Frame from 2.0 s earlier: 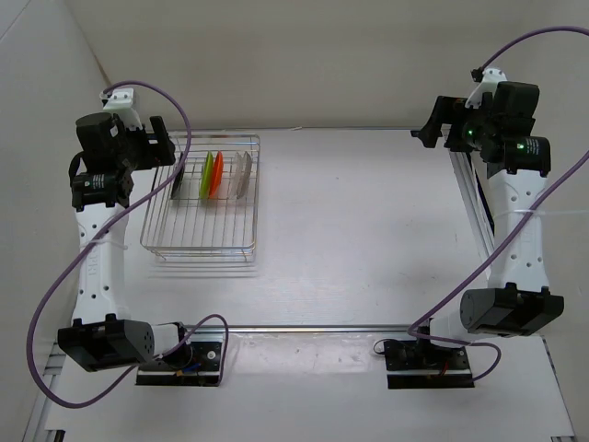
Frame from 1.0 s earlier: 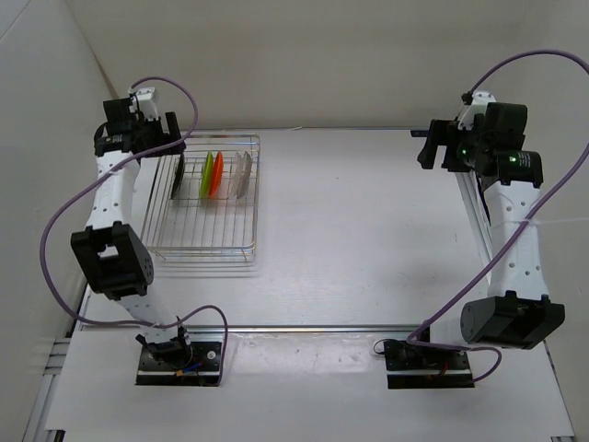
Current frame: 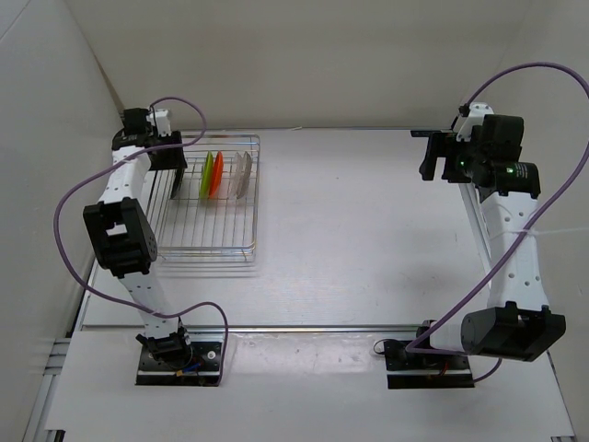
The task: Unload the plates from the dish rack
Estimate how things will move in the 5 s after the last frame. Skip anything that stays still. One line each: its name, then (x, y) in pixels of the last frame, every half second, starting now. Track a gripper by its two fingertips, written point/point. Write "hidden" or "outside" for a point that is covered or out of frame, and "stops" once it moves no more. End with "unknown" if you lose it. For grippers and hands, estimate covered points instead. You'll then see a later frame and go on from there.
black plate: (178, 175) (179, 175) (179, 172) (202, 147) (273, 161) (325, 170) (344, 171) (347, 170) (356, 168) (379, 173) (374, 182)
robot's left gripper: (170, 167)/(187, 166) (182, 167)/(183, 167) (183, 164)/(183, 164) (192, 131)/(192, 131) (284, 179)/(284, 180) (324, 203)/(324, 204) (343, 203)/(343, 203) (344, 204)/(344, 204) (330, 166)/(324, 198) (173, 97)/(199, 122) (177, 150)/(207, 164)
robot's right gripper: (422, 168)/(458, 169) (425, 168)/(461, 168) (426, 170)/(462, 170) (428, 168)/(465, 170) (399, 155)/(425, 151) (372, 161)/(391, 154) (369, 165)/(382, 162) (368, 166)/(368, 166) (376, 160)/(376, 160) (398, 178)/(399, 178) (393, 181)/(393, 181)

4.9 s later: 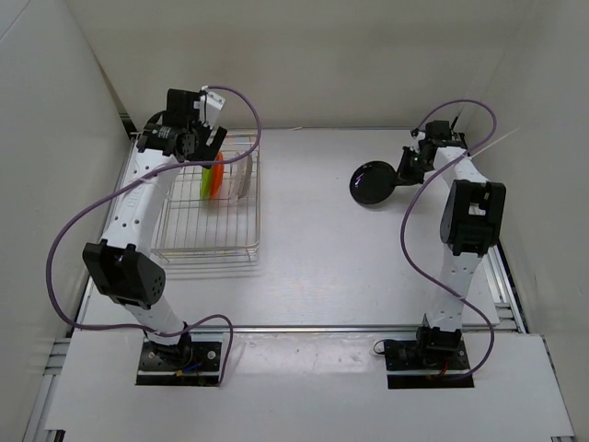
green plate: (207, 176) (207, 176) (207, 176) (207, 176) (207, 176) (207, 176) (207, 176) (207, 165) (218, 131) (291, 163) (342, 175)
robot's left gripper: (174, 142)/(204, 157) (172, 167)/(203, 176) (175, 157)/(203, 160) (188, 160)/(212, 159) (200, 161)/(212, 161) (205, 162)/(212, 162) (212, 166)/(213, 166) (211, 163)/(212, 163) (226, 119)/(227, 120) (301, 194)/(301, 194) (341, 203)/(340, 204)
robot's right gripper: (393, 184)/(393, 184) (391, 189)/(405, 193) (413, 157)/(443, 161) (413, 168)/(446, 169) (412, 169)/(443, 171) (411, 169)/(442, 170) (412, 168)/(443, 170) (413, 168)/(444, 170) (419, 158)/(453, 160) (393, 152)/(418, 150) (357, 175)/(375, 166)

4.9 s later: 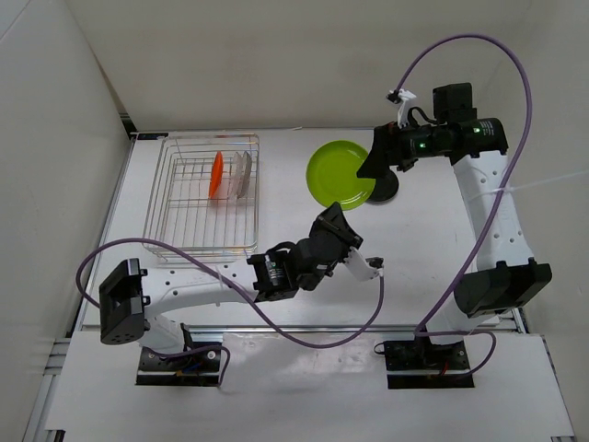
green plate: (341, 175) (342, 175) (359, 161) (390, 172) (387, 175) (375, 181) stops
orange plate: (216, 175) (216, 175) (216, 175) (216, 175) (216, 175) (216, 175) (216, 175) (216, 175) (216, 175) (216, 172) (254, 149)
robot's left gripper: (338, 205)/(338, 205) (343, 205)/(342, 206) (336, 182)/(327, 210) (212, 94)/(238, 117) (197, 130)/(227, 141) (207, 143)/(235, 152) (201, 154)/(227, 157) (210, 158)/(231, 158) (217, 167)/(223, 166) (221, 166)/(222, 166) (253, 144)/(254, 144)
robot's right gripper: (358, 173)/(377, 163) (367, 171)/(367, 171) (386, 159)/(386, 159) (413, 174)/(413, 174) (407, 176)/(408, 176) (402, 175)/(407, 176) (400, 169)/(414, 171) (403, 163)/(418, 164) (396, 159)/(412, 160) (394, 160)/(409, 160) (395, 149)/(425, 151)

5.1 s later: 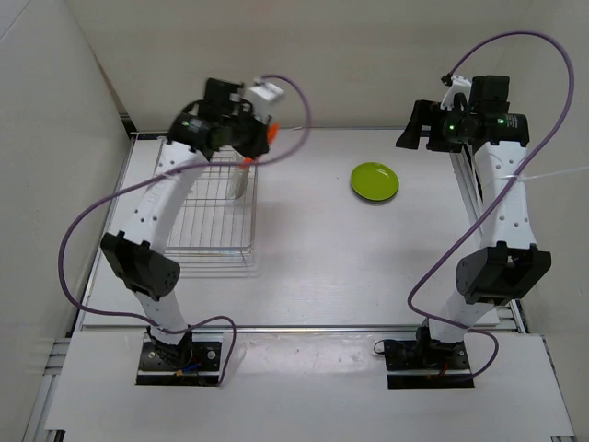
orange plate: (260, 146) (314, 190) (342, 178) (344, 172) (354, 165) (384, 166) (387, 177) (379, 179) (373, 181) stops
robot's left gripper: (268, 150)/(269, 151) (318, 215)/(318, 216) (345, 207)/(344, 208) (343, 197)/(342, 198) (340, 178)/(341, 209) (273, 131)/(292, 158) (200, 105)/(232, 117) (204, 125)/(235, 136) (205, 145)/(236, 154) (206, 151)/(235, 155) (215, 164)/(238, 162)
robot's right gripper: (397, 144)/(425, 146) (359, 162)/(381, 160) (354, 170)/(364, 169) (364, 157)/(364, 157) (377, 156)/(377, 156) (411, 163)/(411, 163) (409, 173)/(409, 173) (402, 173)/(403, 174) (395, 174)/(401, 175) (393, 165)/(420, 168) (403, 181)/(433, 182)

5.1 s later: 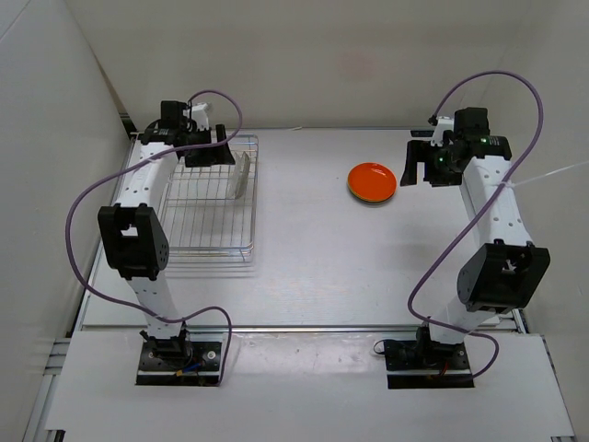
clear glass plate: (233, 176) (233, 176) (233, 176) (233, 176) (233, 173) (238, 161) (261, 160) (309, 188) (338, 195) (341, 196) (333, 181)
robot's left gripper: (211, 165)/(234, 162) (213, 166)/(234, 163) (226, 171)/(243, 169) (234, 170)/(238, 170) (237, 170)/(237, 170) (235, 147)/(235, 147) (283, 183)/(283, 183) (314, 221)/(314, 221) (336, 225)/(336, 225) (341, 216)/(334, 233) (287, 198)/(282, 226)
robot's right gripper: (402, 183)/(432, 184) (402, 183)/(431, 184) (401, 183)/(431, 184) (400, 185)/(429, 186) (400, 187)/(429, 188) (400, 186)/(429, 187) (389, 183)/(413, 184) (359, 192)/(380, 184) (364, 194)/(369, 192) (367, 192)/(367, 192) (361, 171)/(361, 171)

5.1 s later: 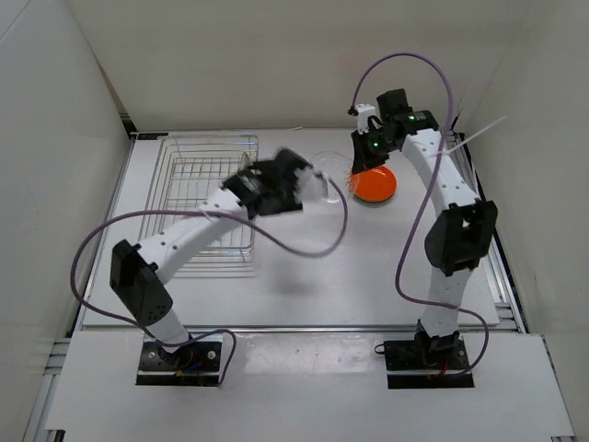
clear glass plate: (330, 177) (304, 200) (300, 209) (301, 211) (309, 215) stops
smoky grey glass plate: (243, 175) (243, 175) (243, 175) (243, 175) (243, 175) (243, 175) (243, 175) (243, 175) (243, 175) (244, 166) (246, 153)
robot's left gripper: (264, 170)/(268, 199) (182, 120)/(213, 146) (184, 131)/(214, 156) (185, 144)/(214, 169) (183, 160)/(212, 180) (199, 162)/(228, 177) (221, 159)/(243, 159) (233, 165)/(248, 164) (248, 171)/(249, 171) (250, 165)/(250, 165) (276, 179)/(276, 179)
robot's right gripper: (353, 172)/(353, 172) (321, 189)/(321, 189) (316, 198)/(317, 198) (318, 199)/(321, 197) (317, 195)/(326, 188) (328, 146)/(349, 132) (365, 183)/(389, 171) (365, 182)/(389, 170) (363, 181)/(385, 170) (361, 178)/(385, 167) (371, 157)/(401, 151)

